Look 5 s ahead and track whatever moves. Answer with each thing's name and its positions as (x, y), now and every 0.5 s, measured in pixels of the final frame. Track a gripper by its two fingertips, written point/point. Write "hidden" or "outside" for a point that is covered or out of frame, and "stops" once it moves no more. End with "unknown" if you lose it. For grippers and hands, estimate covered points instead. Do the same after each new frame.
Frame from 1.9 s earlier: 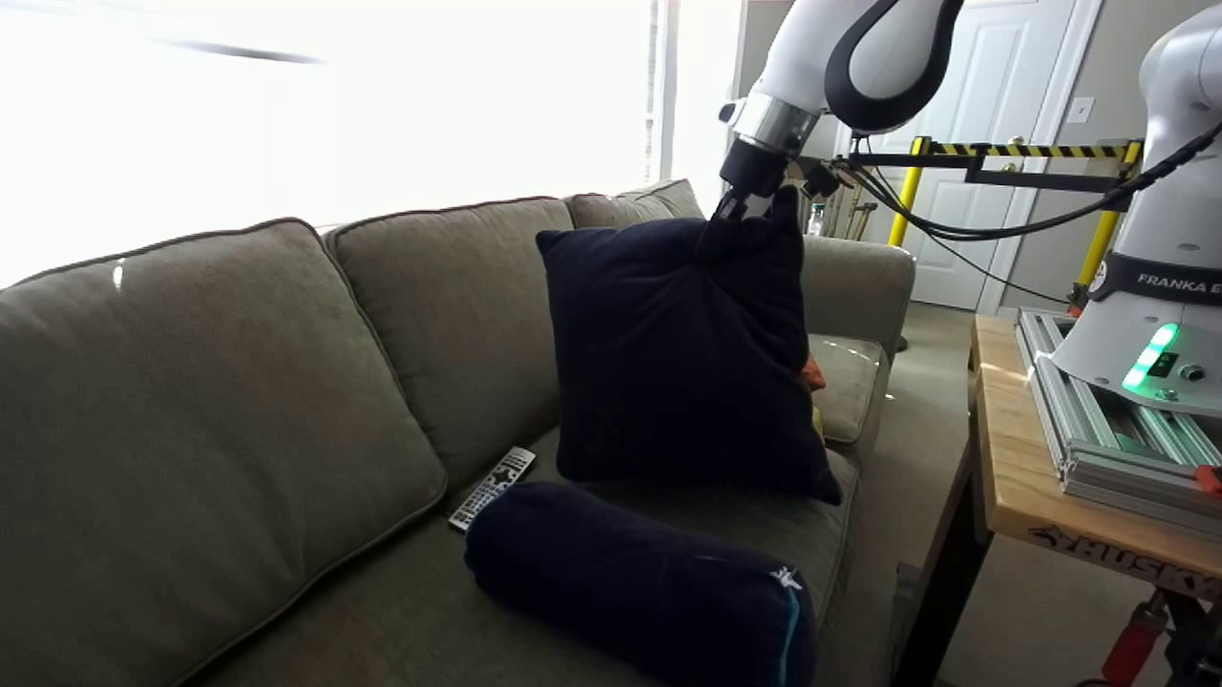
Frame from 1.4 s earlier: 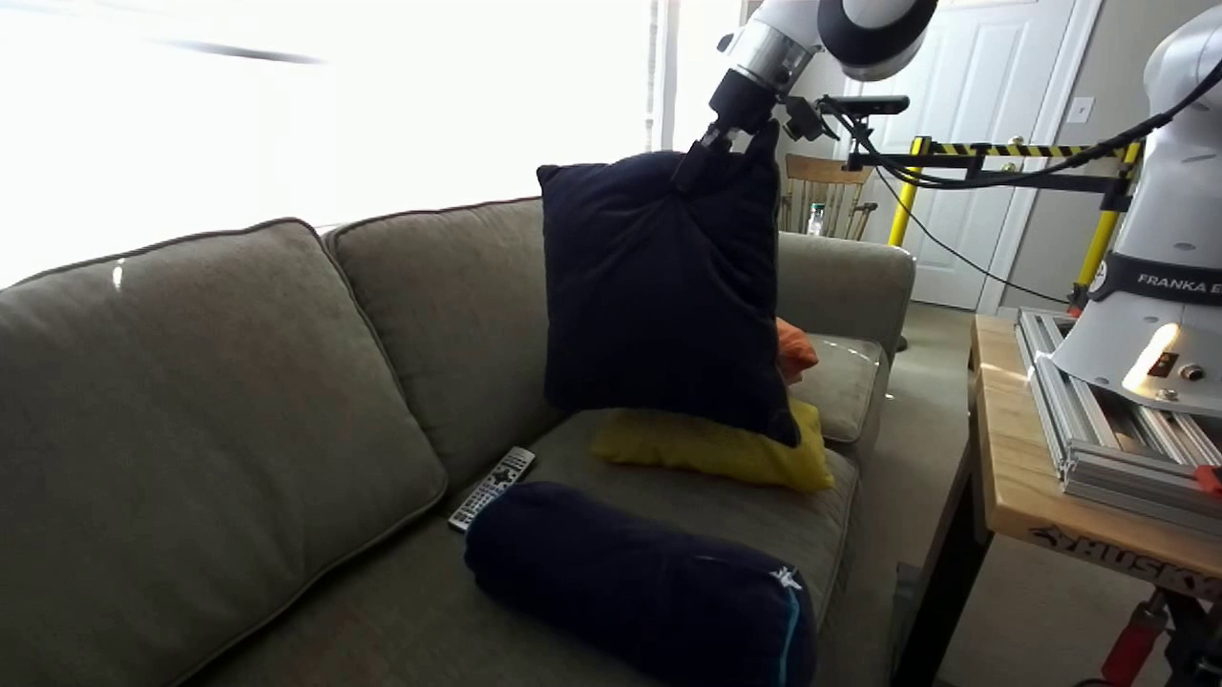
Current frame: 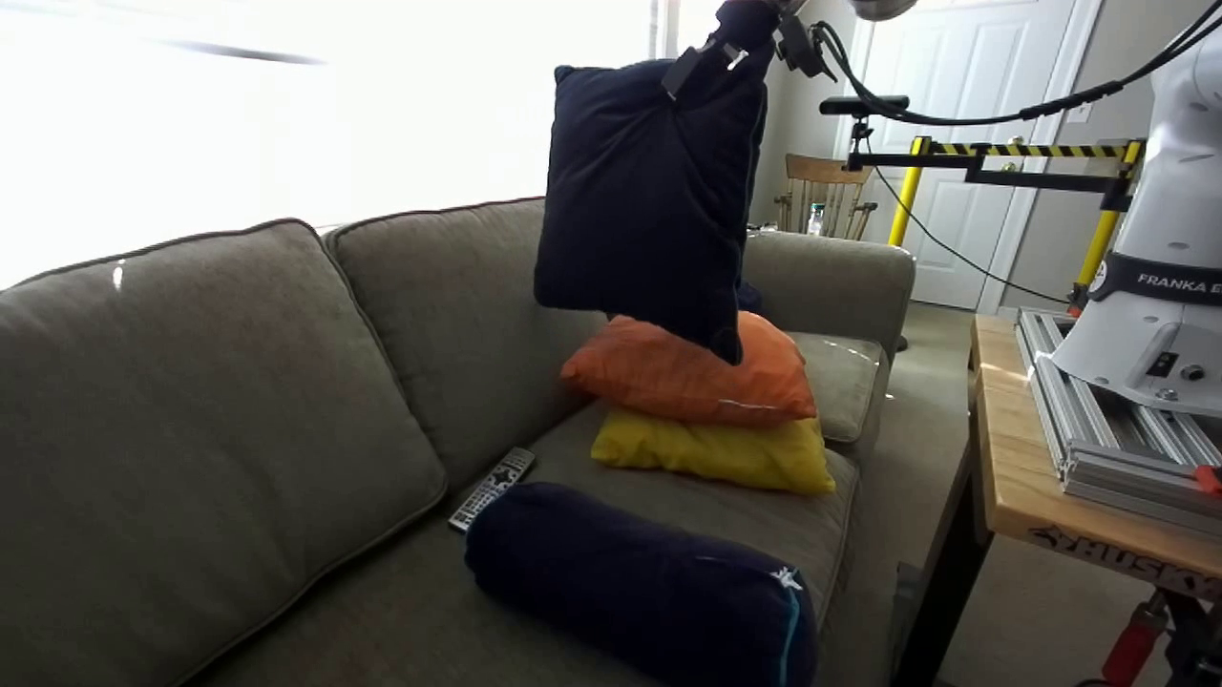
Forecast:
navy square pillow: (647, 197) (697, 186) (710, 192) (713, 189) (703, 205) (685, 250) (689, 273) (693, 296) (704, 318) (721, 338) (731, 344)
orange pillow: (693, 366) (693, 366) (693, 366) (693, 366) (692, 367) (688, 370) (682, 375) (677, 379) (671, 384) stops
gripper: (665, 115)/(665, 115) (705, 103)/(704, 103) (709, 117)/(709, 117) (721, 83)/(721, 83) (702, 105)/(702, 105) (680, 143)/(680, 143) (700, 192)/(700, 192) (711, 236)/(711, 236) (731, 294)/(731, 294) (763, 342)/(762, 342) (802, 370)/(782, 368)

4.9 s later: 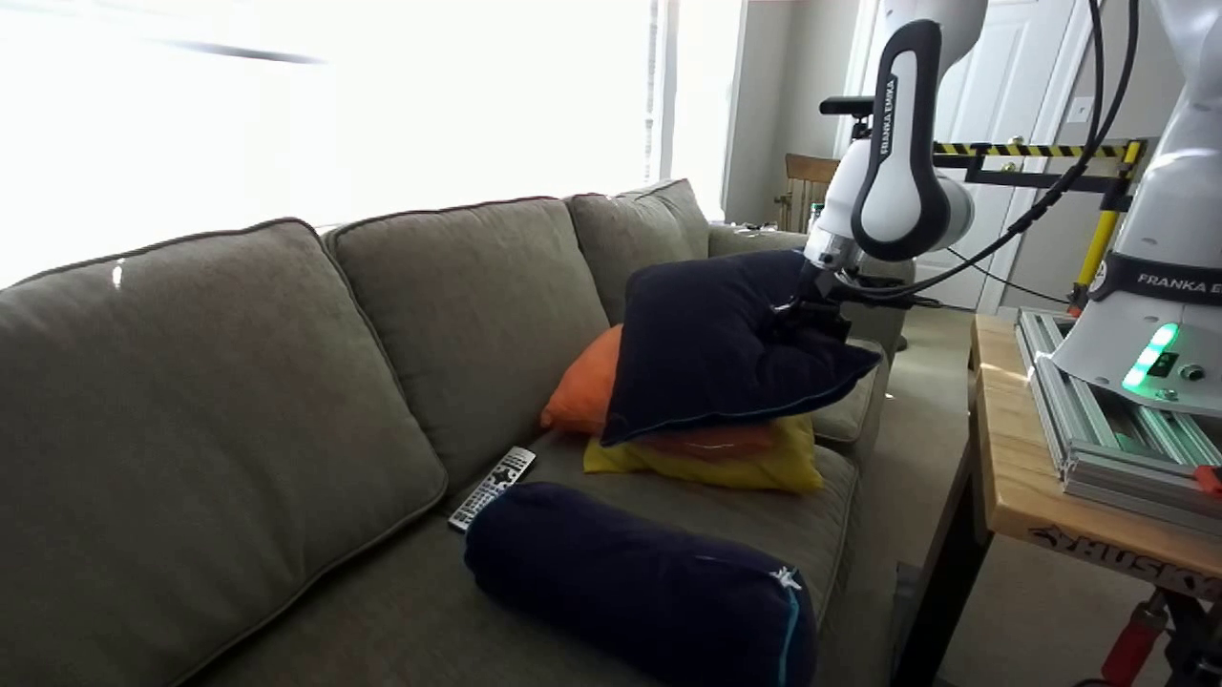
navy square pillow: (731, 343) (731, 345) (720, 342) (718, 339) (717, 331) (712, 321) (705, 316) (701, 315) (702, 310) (740, 333) (798, 365)
gripper: (794, 366)/(781, 365) (818, 373)/(777, 367) (809, 364)/(759, 353) (807, 355)/(756, 343) (807, 329)/(757, 316) (794, 296)/(746, 281) (778, 274)/(732, 255) (779, 271)/(733, 249) (786, 247)/(741, 223) (790, 217)/(747, 192) (789, 186)/(754, 161)

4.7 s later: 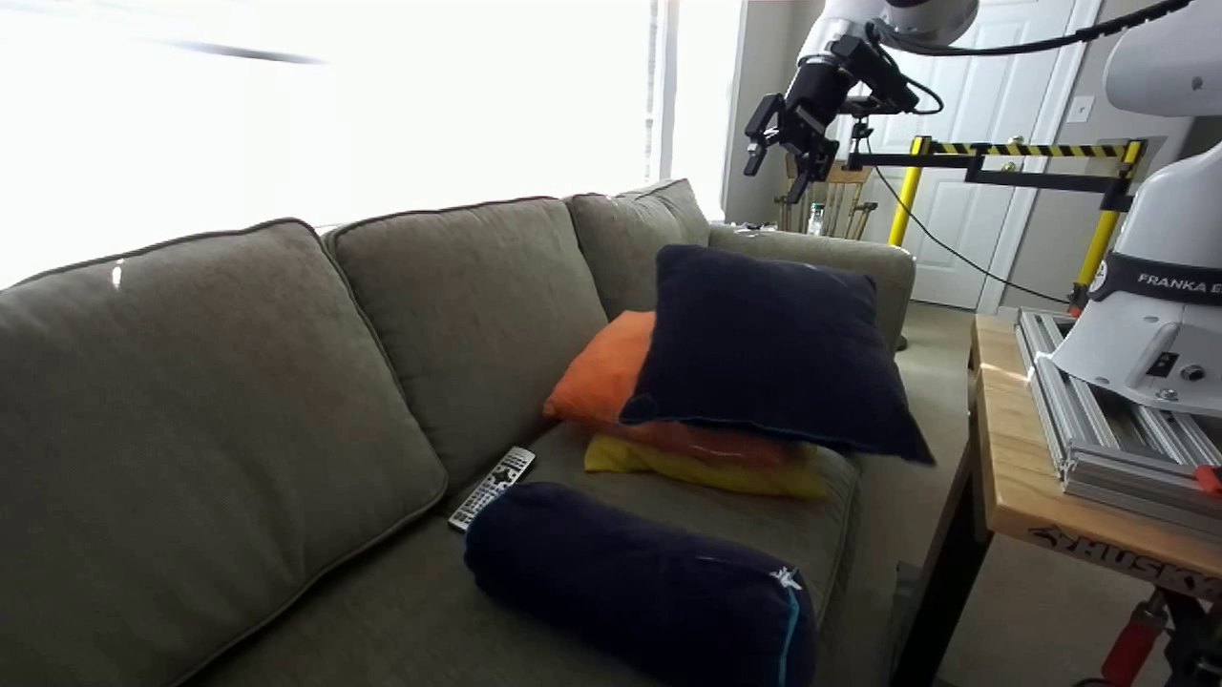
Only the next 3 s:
navy square pillow: (769, 353) (824, 375) (878, 396) (899, 405) stops
gripper: (789, 203)/(750, 178) (789, 175)/(757, 149) (792, 166)/(766, 141) (794, 149)/(777, 135) (789, 123)/(775, 114) (786, 110)/(772, 101) (786, 110)/(772, 101)

